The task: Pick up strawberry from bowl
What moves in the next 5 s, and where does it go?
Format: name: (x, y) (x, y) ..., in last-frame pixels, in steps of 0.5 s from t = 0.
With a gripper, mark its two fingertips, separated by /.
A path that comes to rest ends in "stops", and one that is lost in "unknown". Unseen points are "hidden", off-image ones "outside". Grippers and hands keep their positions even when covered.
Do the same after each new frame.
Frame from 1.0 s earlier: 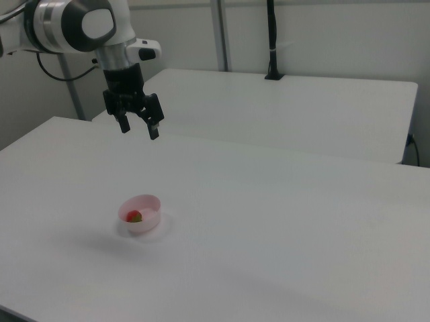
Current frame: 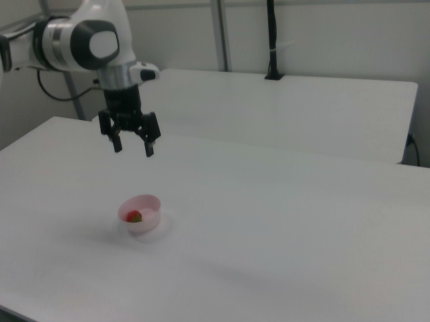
red strawberry: (134, 217) (134, 217) (134, 217) (135, 217) (137, 216) (139, 216) (139, 216) (140, 217) (141, 216) stops
gripper: (150, 155)/(122, 151) (154, 182)/(126, 180) (156, 203)/(131, 204) (150, 207)/(126, 210) (151, 219)/(130, 222) (150, 220)/(134, 222) (152, 205)/(135, 208) (156, 199)/(138, 201) (150, 212)/(131, 215) (153, 215)/(135, 219) (156, 218)/(142, 222)

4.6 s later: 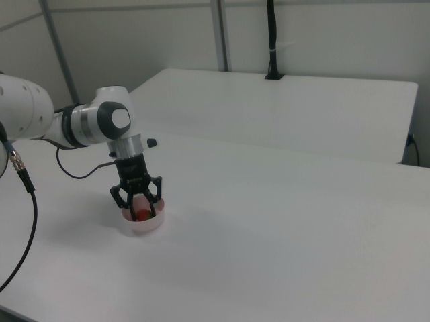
red strawberry: (143, 216) (144, 215) (145, 213) (145, 212) (145, 212) (145, 211) (144, 210) (142, 210) (141, 204) (149, 201) (176, 209)
gripper: (154, 216)/(137, 220) (155, 218)/(142, 221) (155, 208)/(142, 211) (153, 191)/(142, 193) (161, 198)/(136, 202) (153, 203)/(134, 200) (155, 208)/(139, 204) (152, 216)/(140, 213) (151, 215)/(142, 213) (148, 191)/(138, 189) (199, 200)/(186, 197)

